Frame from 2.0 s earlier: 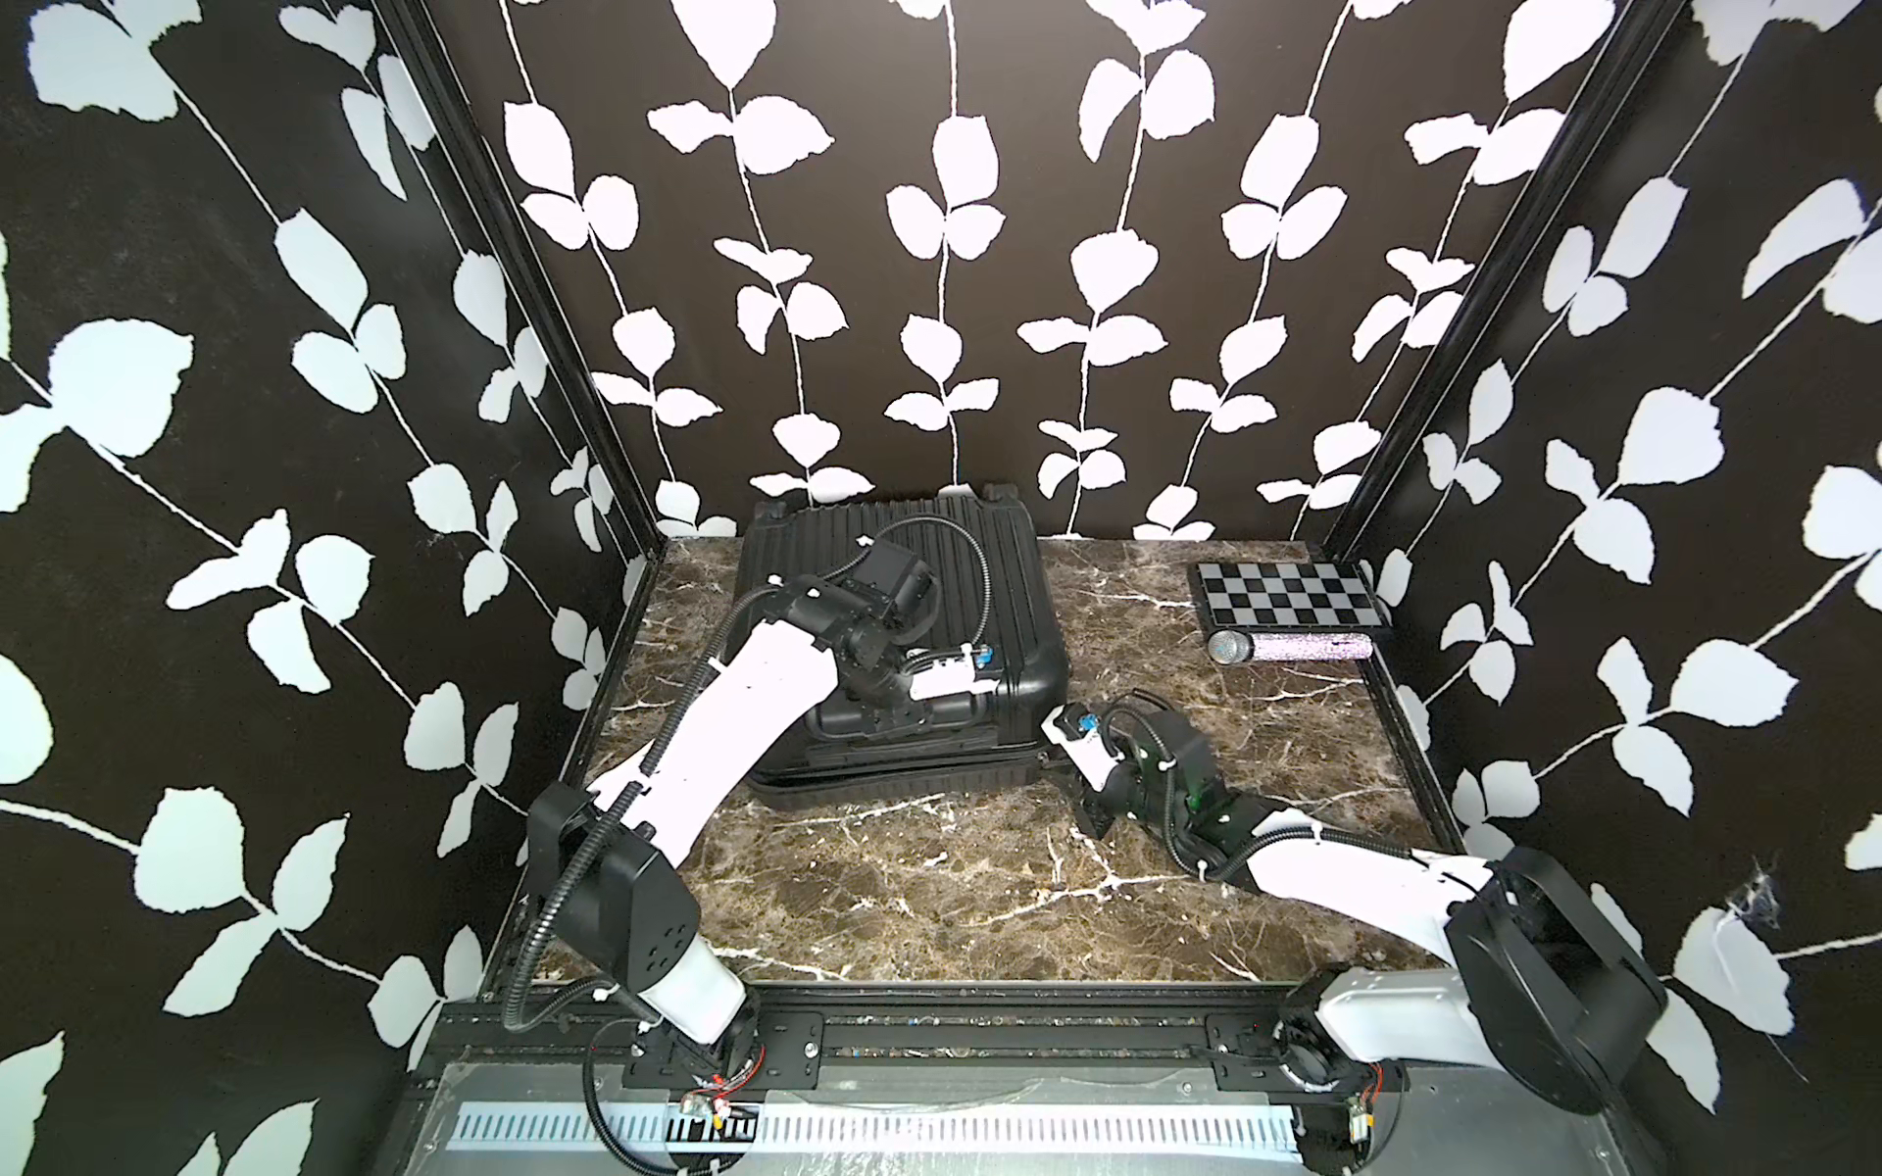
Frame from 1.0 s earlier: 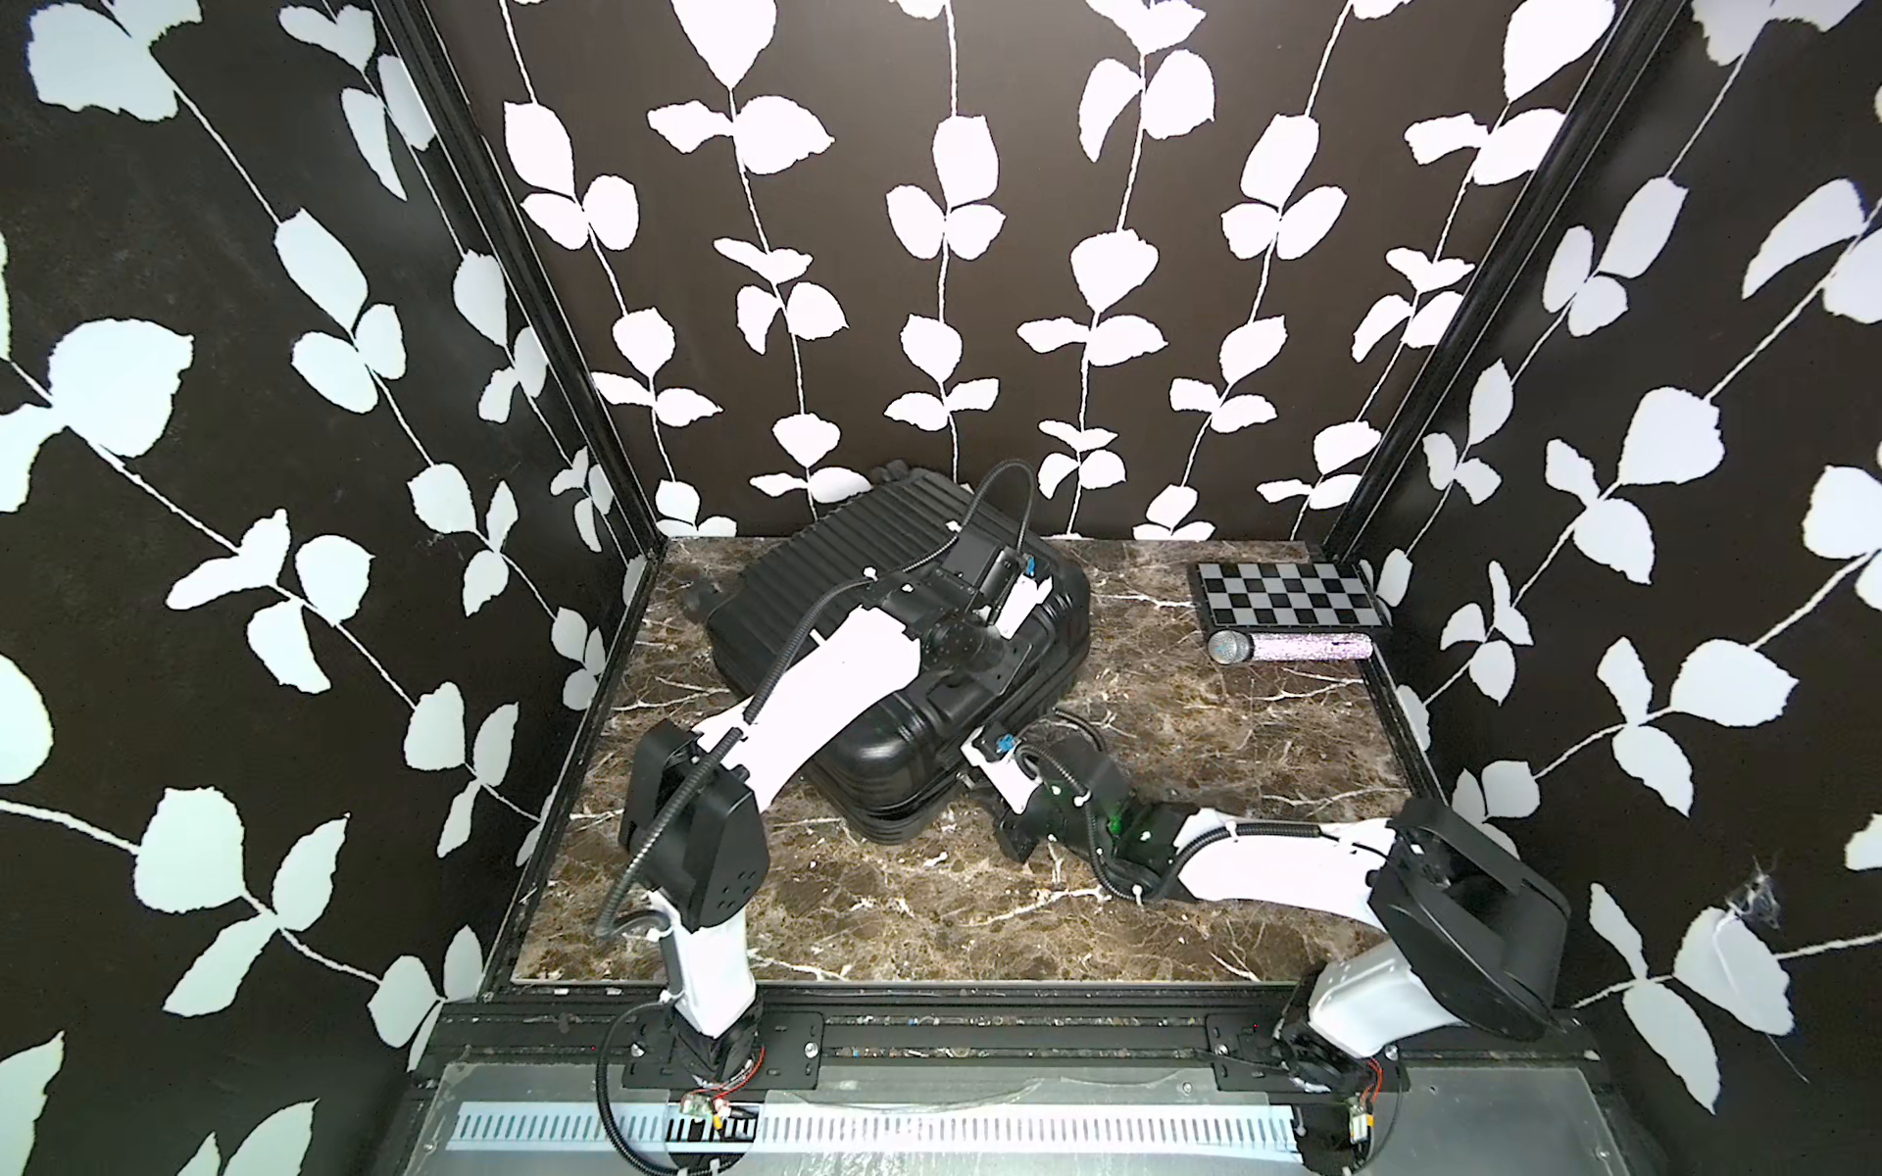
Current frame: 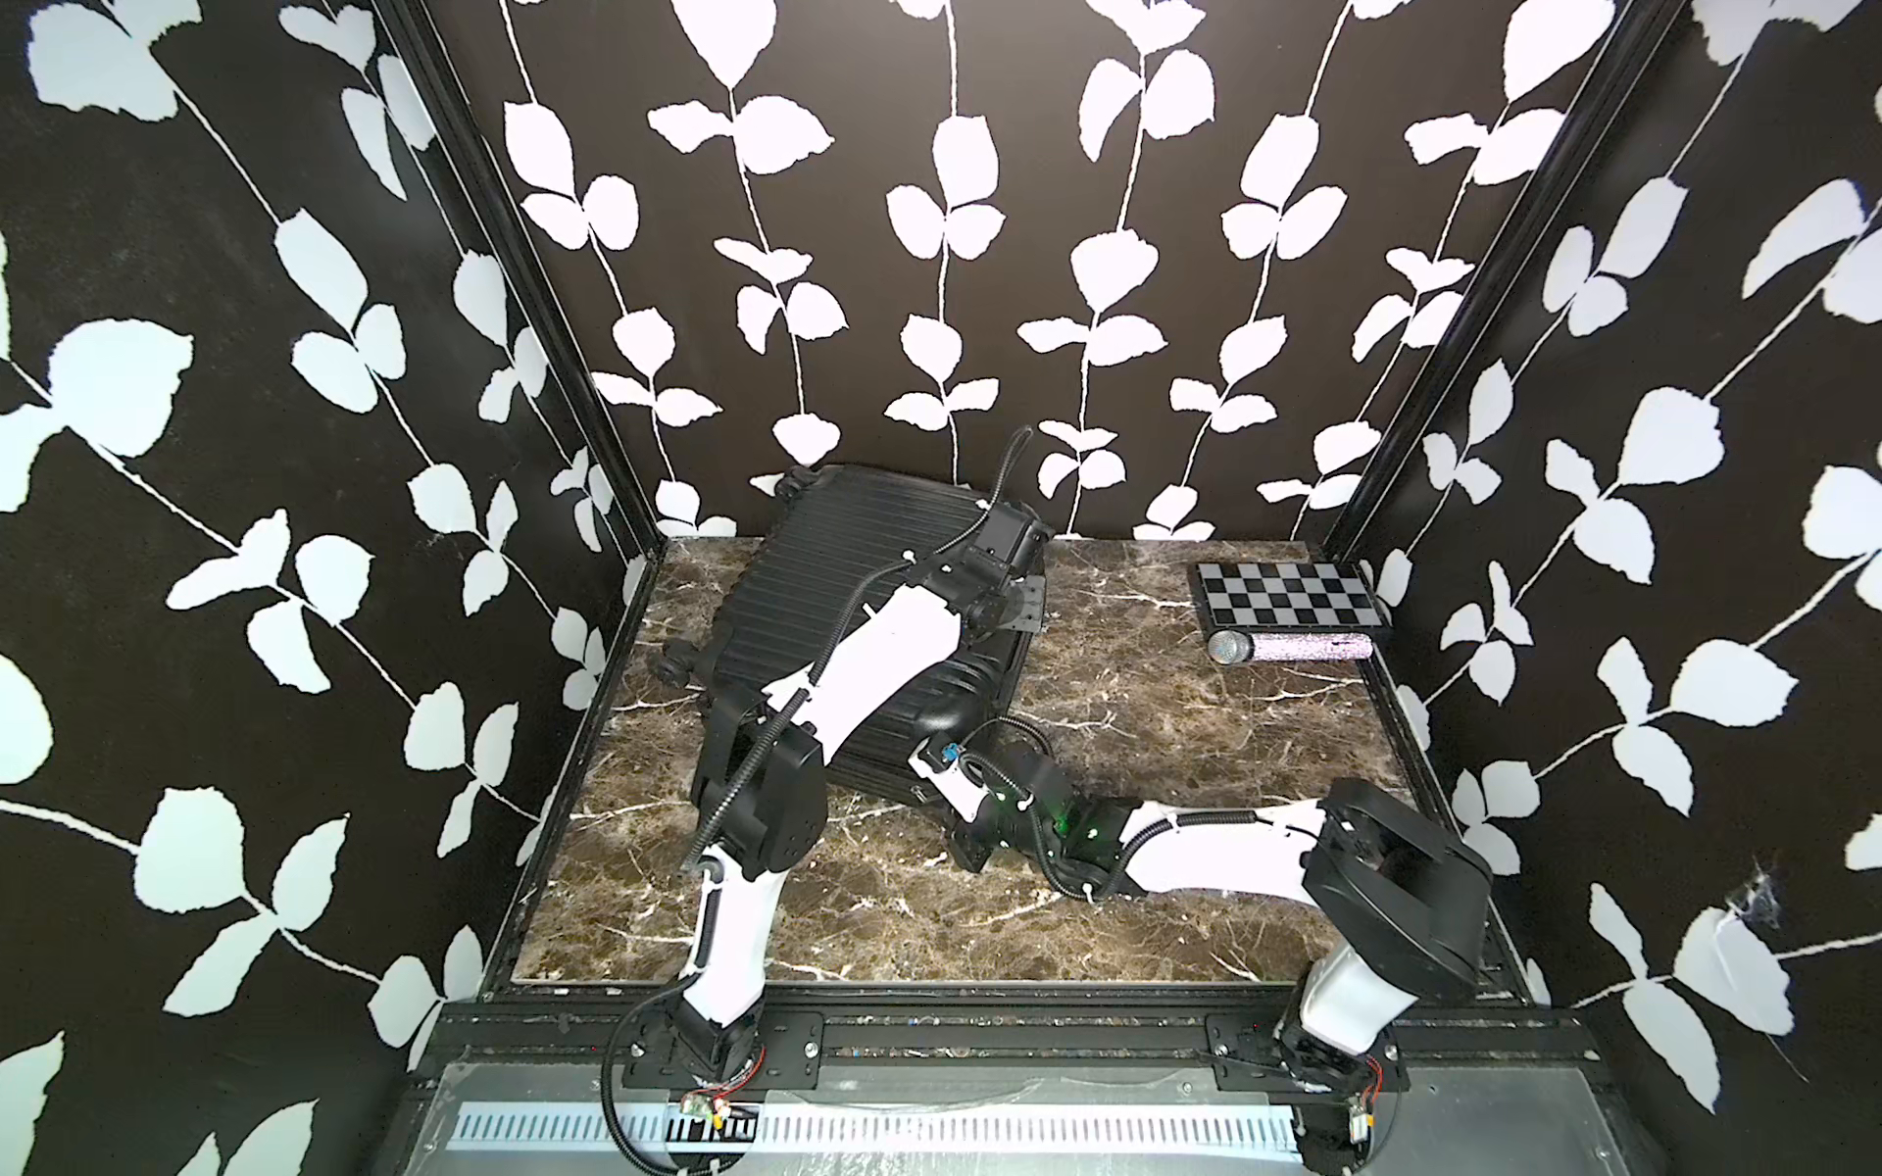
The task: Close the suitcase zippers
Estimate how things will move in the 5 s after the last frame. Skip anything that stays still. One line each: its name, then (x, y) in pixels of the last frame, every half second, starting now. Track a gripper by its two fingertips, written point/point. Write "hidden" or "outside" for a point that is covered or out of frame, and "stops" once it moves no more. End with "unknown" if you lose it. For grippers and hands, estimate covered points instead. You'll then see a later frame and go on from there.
black hard-shell suitcase: (870, 626) (873, 626) (875, 626) (876, 626) (876, 626) (876, 626) (891, 623) (971, 618) (1001, 617) stops
left gripper: (1035, 600)/(1038, 609) (1056, 582)/(1059, 591) (917, 554)/(918, 563) (779, 588)/(779, 596) (776, 629)/(776, 638) (782, 629)/(782, 638) (794, 635)/(794, 644) (879, 646)/(879, 655) (921, 652)/(921, 661) (863, 702)/(860, 711) (866, 708)/(863, 717)
right gripper: (917, 797)/(923, 791) (938, 791)/(944, 785) (948, 789)/(954, 783) (953, 788)/(959, 782) (953, 788)/(959, 782) (953, 788)/(959, 782) (961, 779)/(968, 773) (986, 760)/(992, 754) (1029, 750)/(1035, 744) stops

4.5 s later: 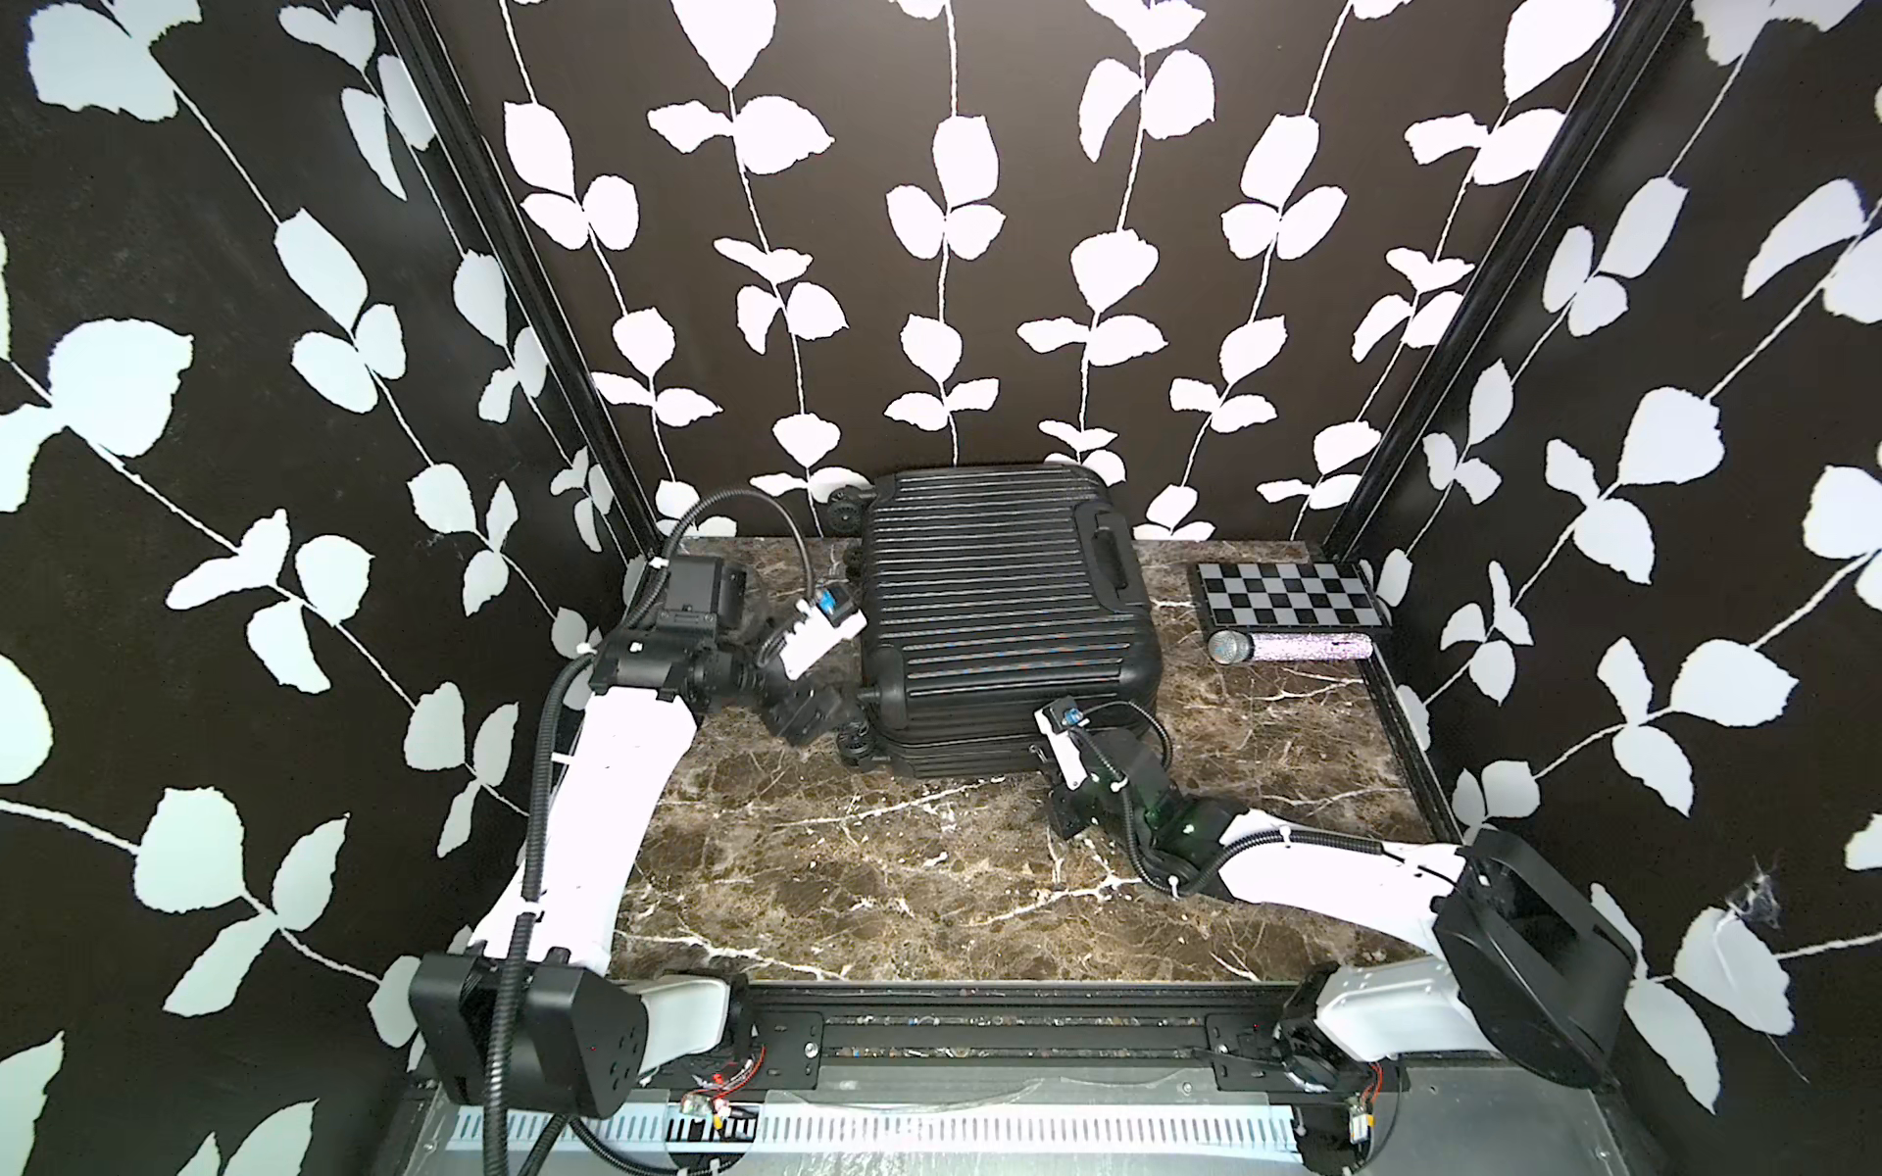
black hard-shell suitcase: (1003, 617) (1003, 617) (1003, 617) (997, 618) (983, 620) (960, 614) (950, 610) (941, 607) stops
left gripper: (859, 706)/(856, 714) (866, 708)/(864, 717) (876, 714)/(873, 723) (886, 721)/(882, 730) (918, 740)/(912, 748) (948, 741)/(942, 750) (967, 743)/(961, 752) (979, 744)/(973, 753) (988, 744)/(982, 753) stops
right gripper: (1035, 750)/(1041, 744) (1038, 752)/(1044, 746) (1038, 753)/(1044, 747) (1037, 753)/(1043, 747) (1032, 753)/(1038, 747) (1017, 757)/(1023, 751) (1000, 765)/(1005, 759) (994, 767)/(1000, 761) (996, 765)/(1002, 759) stops

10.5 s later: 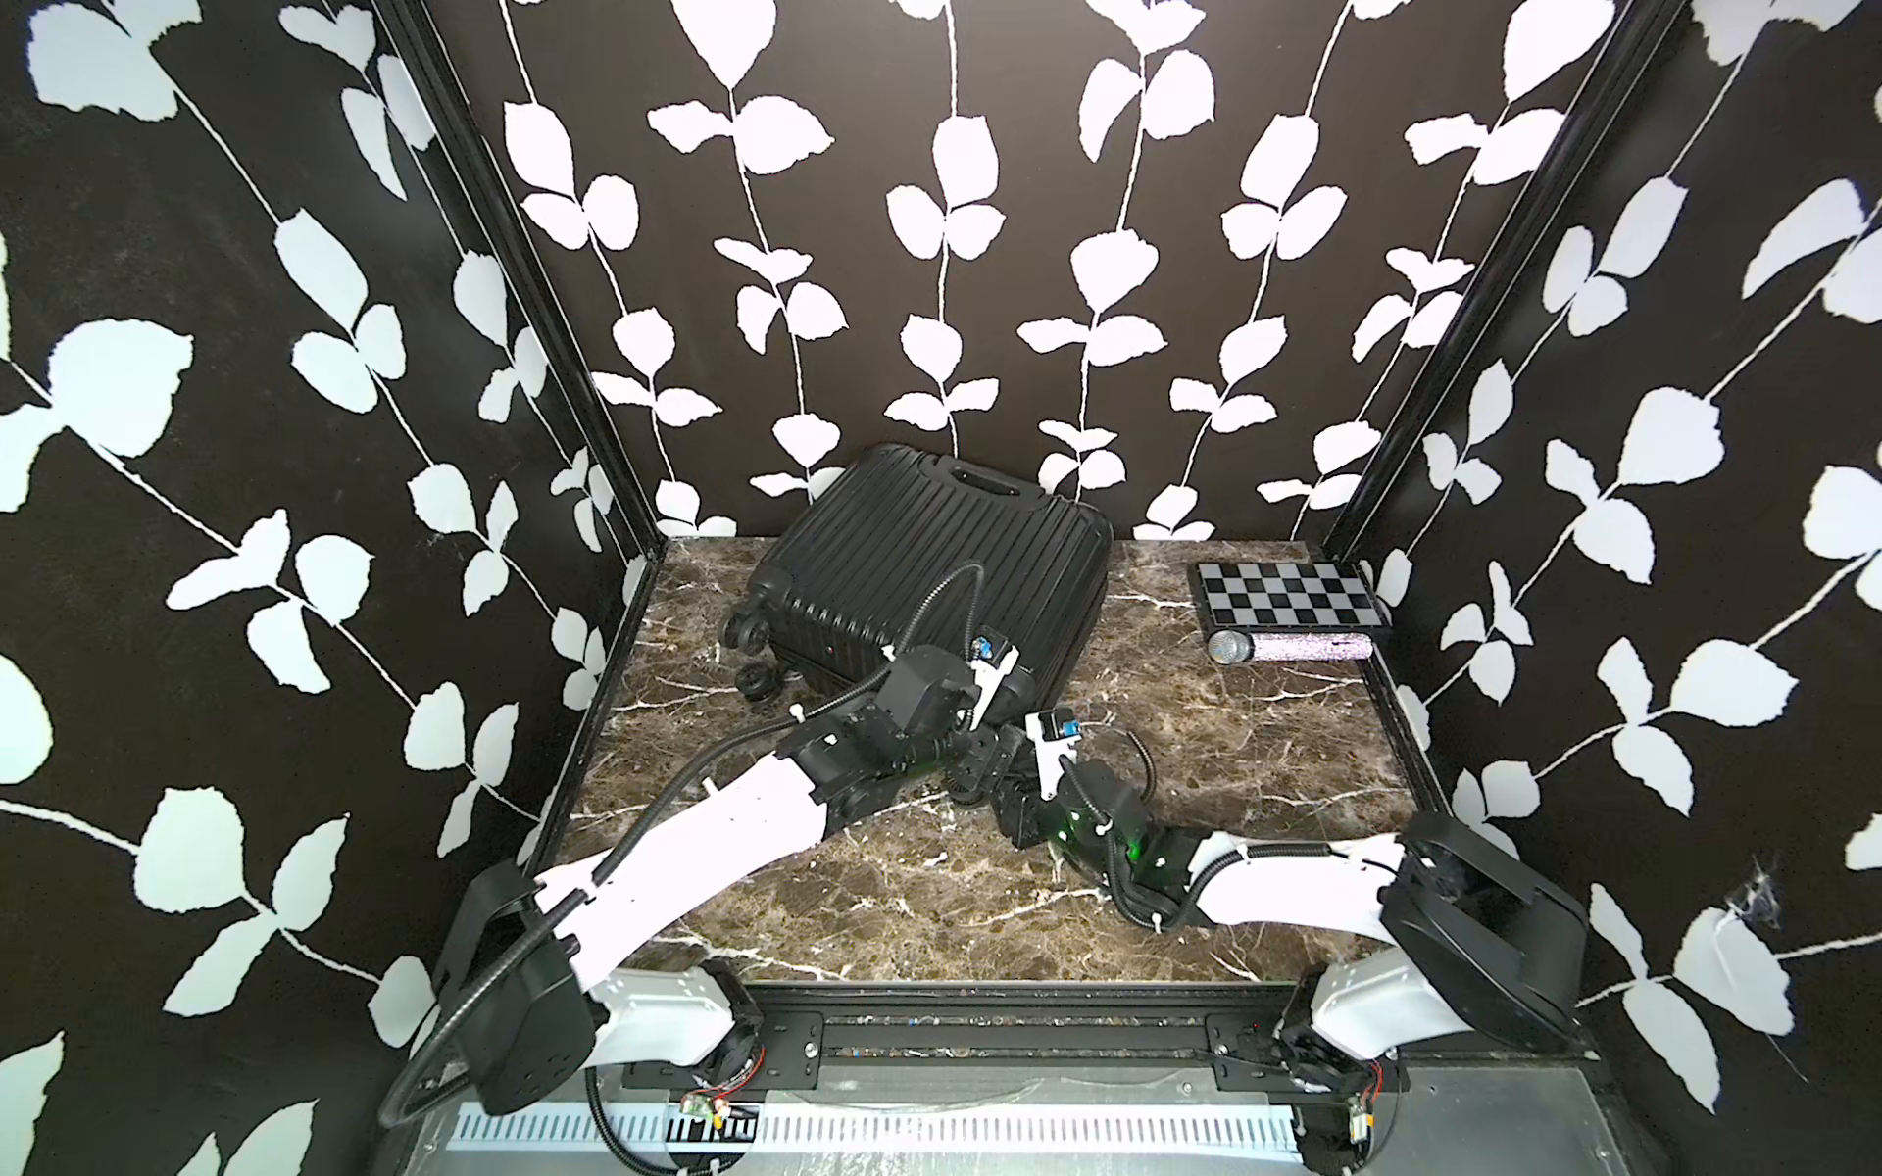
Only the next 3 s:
left gripper: (991, 735)/(982, 747) (938, 717)/(929, 723) (850, 709)/(841, 711) (770, 714)/(762, 714) (759, 723)/(750, 723) (786, 714)/(777, 714) (791, 711)/(782, 711)
right gripper: (1006, 759)/(1012, 753) (1062, 761)/(1070, 756) (1159, 744)/(1167, 738) (1262, 732)/(1270, 729) (1285, 744)/(1294, 744) (1285, 738)/(1293, 738) (1270, 726)/(1279, 726)

